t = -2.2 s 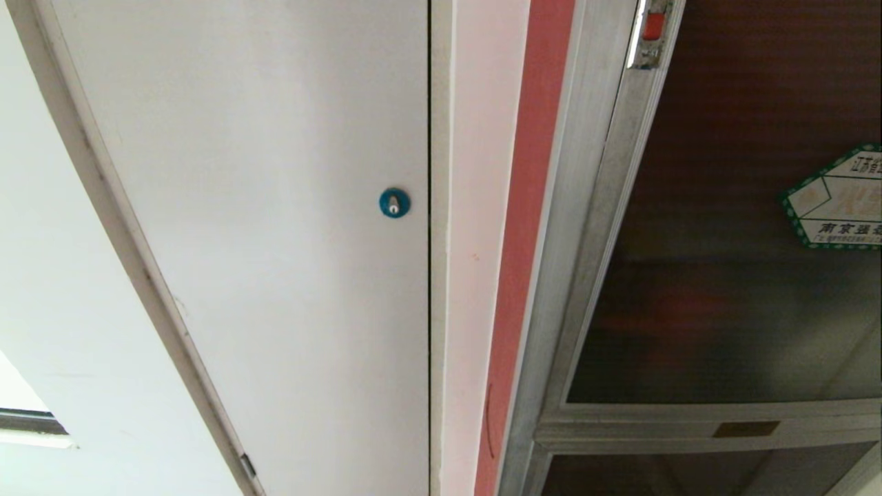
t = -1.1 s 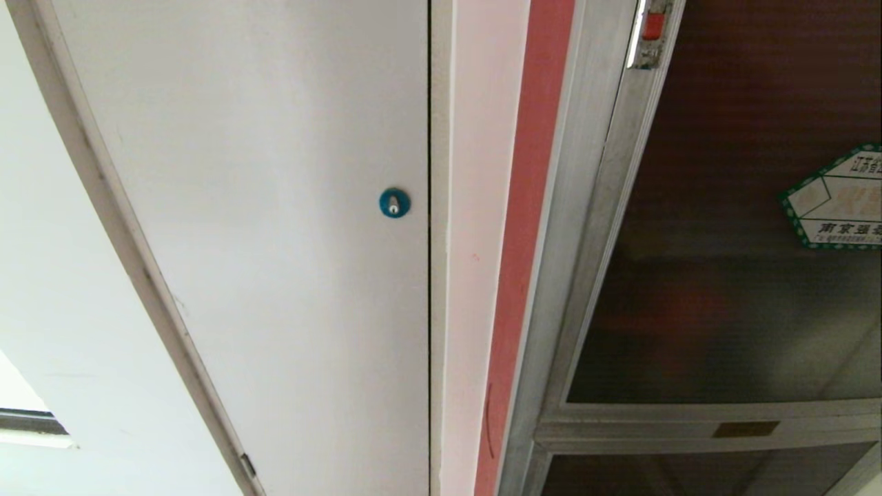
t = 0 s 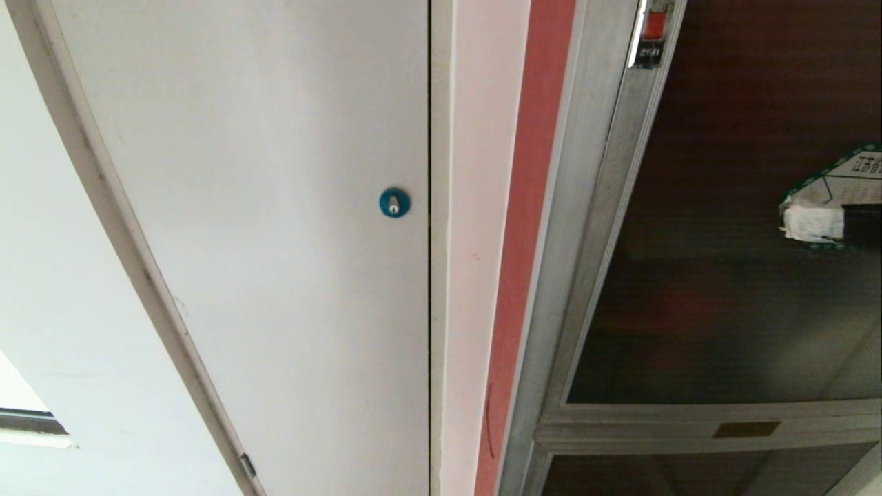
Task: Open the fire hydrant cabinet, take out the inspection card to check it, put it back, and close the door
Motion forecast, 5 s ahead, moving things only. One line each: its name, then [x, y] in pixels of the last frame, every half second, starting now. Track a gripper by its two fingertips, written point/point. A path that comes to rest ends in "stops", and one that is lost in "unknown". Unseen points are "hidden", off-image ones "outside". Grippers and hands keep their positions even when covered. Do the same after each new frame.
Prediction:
robot's right gripper: [808, 206]/[809, 205] [761, 107]/[762, 107] [717, 49]/[719, 50] [705, 15]/[707, 15] [691, 34]/[693, 34] [689, 51]/[691, 51] [706, 81]/[707, 81] [736, 46]/[738, 46] [719, 27]/[722, 27] [685, 7]/[744, 11] outside/[751, 1]

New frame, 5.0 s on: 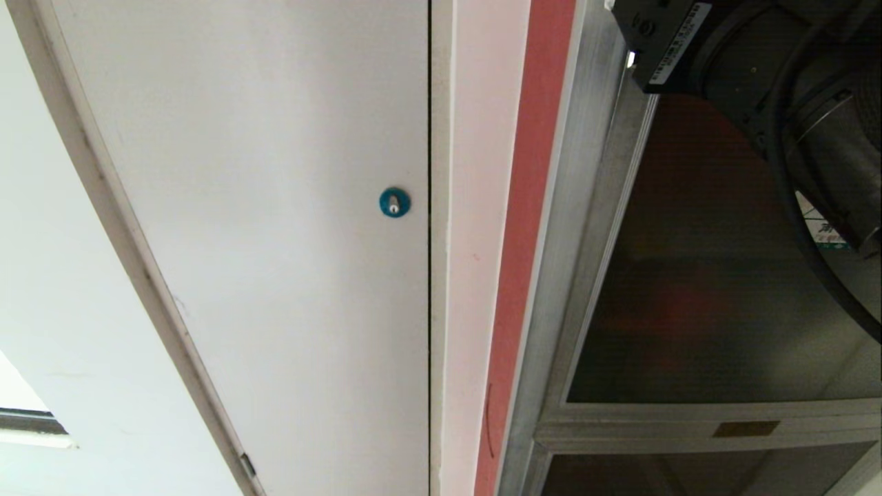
robot's right gripper: outside/[751, 1] outside/[738, 3] [690, 9]/[704, 9] outside outside outside outside/[760, 5] outside outside outside outside

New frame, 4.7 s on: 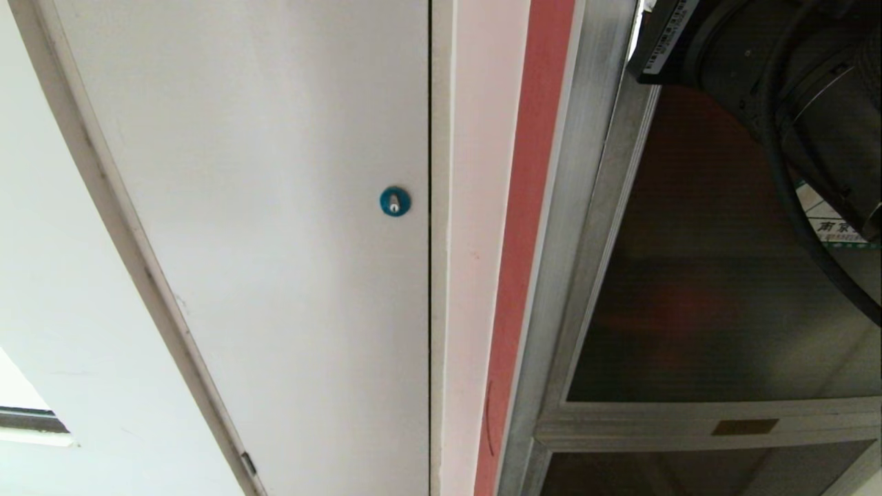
metal-framed glass cabinet door: [730, 225] [732, 226] [735, 229] [741, 236] [747, 241] stops
robot's right gripper: outside outside outside outside outside outside outside outside/[880, 1] [784, 1]/outside [815, 32]/outside outside

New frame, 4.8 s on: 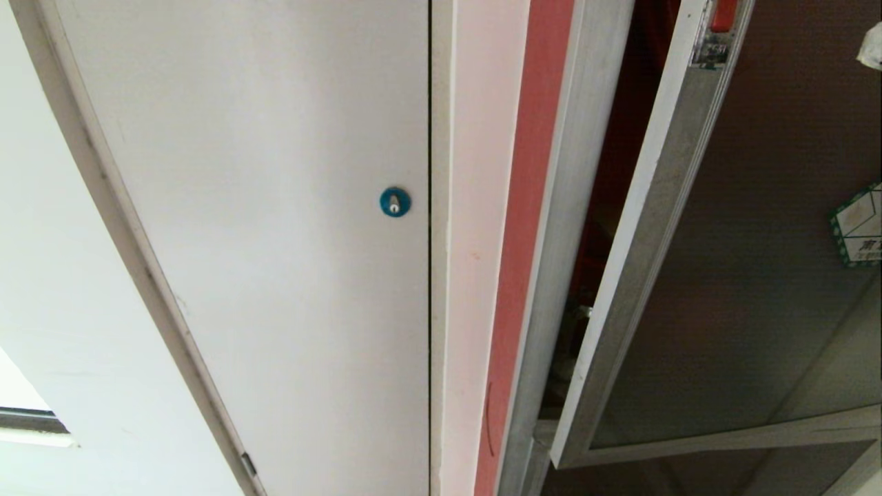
robot's left gripper: outside outside outside outside outside outside outside outside outside [26, 463]/[29, 466] [232, 285]/[233, 287]

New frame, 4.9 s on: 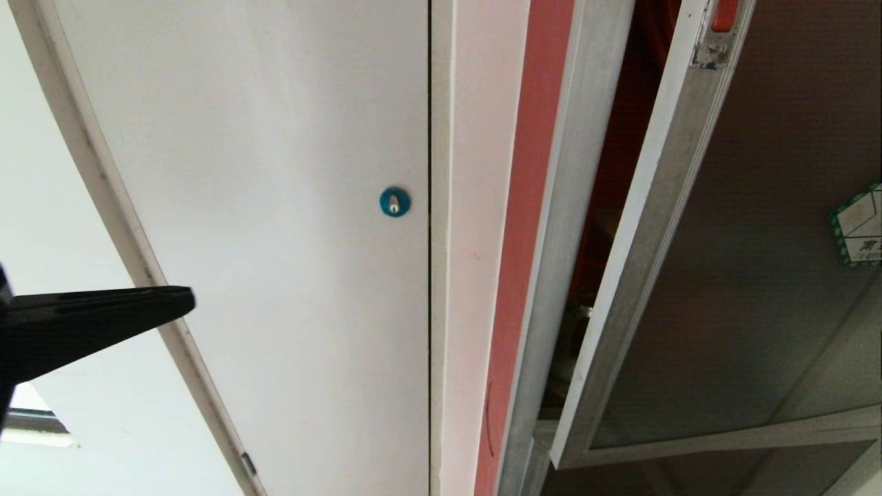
metal-framed glass cabinet door: [748, 242] [748, 242] [748, 242] [748, 242] [748, 242] [749, 243] [758, 258] [784, 314] [812, 384] hidden hidden
robot's left gripper: [195, 290]/[196, 292] [418, 239]/[420, 241] [537, 221]/[540, 222] [601, 222]/[604, 224] [615, 217]/[619, 219] [634, 213]/[638, 214] [678, 226]/[682, 228] [746, 257]/[752, 260] outside outside outside

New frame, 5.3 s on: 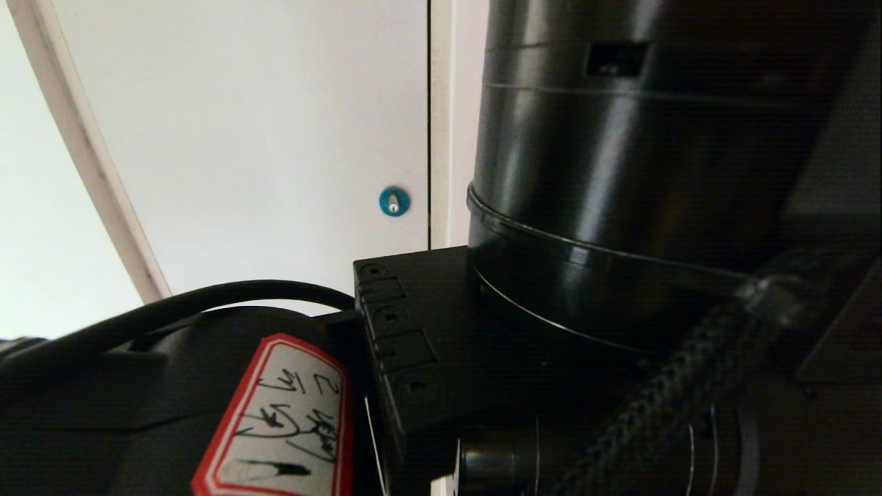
robot's left gripper: outside outside outside [726, 332]/[733, 336] [463, 294]/[466, 296] [293, 297]/[295, 299] [55, 311]/[59, 314] outside outside outside outside

